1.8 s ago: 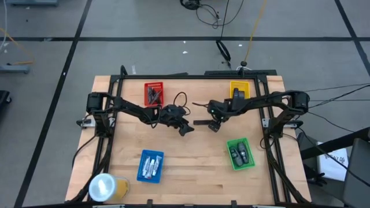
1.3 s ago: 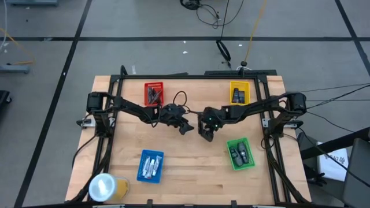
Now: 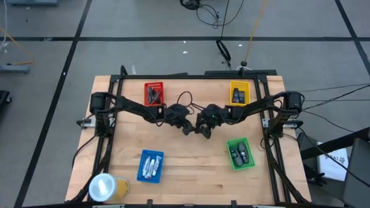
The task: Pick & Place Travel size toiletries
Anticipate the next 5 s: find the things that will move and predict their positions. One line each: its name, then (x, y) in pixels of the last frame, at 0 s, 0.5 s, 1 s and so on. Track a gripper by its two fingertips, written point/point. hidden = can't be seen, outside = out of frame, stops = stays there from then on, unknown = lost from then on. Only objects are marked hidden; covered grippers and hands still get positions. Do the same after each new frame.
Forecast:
black toiletry tube: (199, 127) (199, 127) (199, 127) (199, 127) (199, 127) (198, 127) (197, 129) (196, 135) (195, 141) (195, 134) (194, 129)
robot's left gripper: (191, 124)/(196, 130) (195, 124)/(200, 129) (199, 126)/(202, 132) (192, 129)/(197, 135) (194, 129)/(200, 135) (198, 130)/(202, 136) (202, 131)/(203, 138) (195, 139)/(196, 145) (188, 142)/(192, 150) (197, 134)/(201, 140) (197, 131)/(200, 138)
robot's right gripper: (195, 131)/(198, 124) (197, 131)/(199, 124) (198, 136)/(198, 128) (201, 130)/(202, 122) (199, 130)/(200, 123) (198, 129)/(199, 122) (196, 129)/(198, 121) (197, 130)/(198, 123) (197, 142)/(197, 134) (196, 139)/(196, 131) (200, 134)/(201, 127)

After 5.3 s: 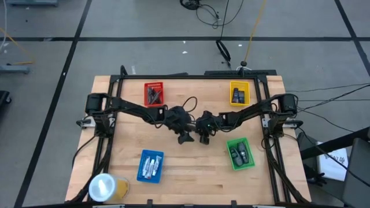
black toiletry tube: (191, 128) (190, 127) (195, 131) (197, 134) (196, 134) (194, 135) stops
robot's left gripper: (193, 132)/(195, 141) (183, 119)/(188, 129) (189, 128)/(193, 136) (190, 131)/(194, 139) (194, 131)/(197, 140) (194, 145)/(194, 152) (193, 143)/(192, 149) (193, 128)/(196, 137) (192, 139)/(193, 148) (194, 140)/(194, 148) (196, 145)/(193, 152)

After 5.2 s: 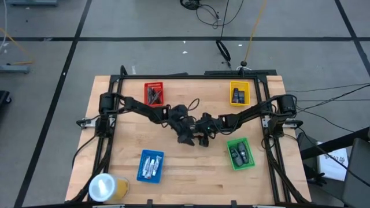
robot's left gripper: (195, 139)/(195, 146) (194, 127)/(196, 134) (188, 140)/(189, 147) (189, 131)/(190, 139) (186, 127)/(190, 135) (191, 134)/(194, 142) (197, 139)/(196, 146) (183, 131)/(188, 139) (183, 137)/(189, 145) (192, 146)/(194, 155) (186, 148)/(189, 156)
robot's right gripper: (200, 135)/(202, 126) (200, 135)/(202, 126) (201, 135)/(203, 126) (201, 137)/(202, 128) (199, 138)/(200, 128) (198, 139)/(197, 130) stops

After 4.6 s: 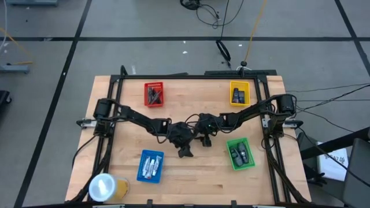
robot's left gripper: (191, 148)/(193, 156) (185, 148)/(188, 156) (183, 143)/(186, 151) (185, 136)/(188, 143) (186, 119)/(189, 127) (189, 126)/(191, 134) (191, 135)/(191, 144) (191, 131)/(193, 138) (191, 137)/(193, 144) (197, 139)/(197, 146) (197, 139)/(197, 147)

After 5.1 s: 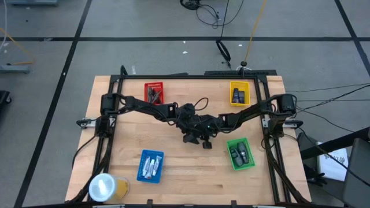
black toiletry tube: (193, 132) (192, 131) (194, 131) (197, 132) (197, 132) (195, 133) (195, 133) (196, 137) (198, 142) (198, 141) (198, 138)
robot's left gripper: (197, 140)/(197, 147) (192, 140)/(193, 147) (194, 131)/(195, 140) (197, 129)/(200, 138) (199, 137)/(201, 144) (198, 143)/(196, 148) (197, 142)/(196, 148) (196, 137)/(195, 143) (197, 138)/(196, 147) (200, 137)/(199, 146) (200, 137)/(199, 146)
robot's right gripper: (198, 133)/(198, 132) (196, 132)/(196, 132) (197, 131)/(197, 131) (201, 135)/(201, 126) (202, 136)/(202, 127) (203, 137)/(202, 128) (203, 135)/(203, 135) (198, 138)/(198, 134) (199, 143)/(198, 131) (205, 147)/(204, 136) (205, 142)/(204, 132)

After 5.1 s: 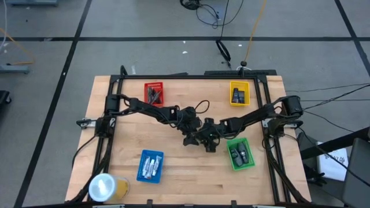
robot's left gripper: (200, 136)/(199, 145) (202, 134)/(202, 143) (202, 134)/(201, 143) (201, 134)/(201, 143) (201, 134)/(200, 143) (200, 130)/(200, 140) (200, 139)/(198, 148) (199, 139)/(198, 148) (195, 135)/(195, 145) (194, 137)/(193, 146) (196, 128)/(195, 139)
robot's right gripper: (205, 140)/(205, 130) (213, 142)/(213, 132) (216, 149)/(216, 142) (213, 142)/(213, 142) (204, 140)/(204, 140) (201, 143)/(201, 134) (204, 144)/(205, 134) (205, 143)/(205, 133) (205, 143)/(205, 133) (210, 143)/(210, 133) (205, 143)/(206, 134)

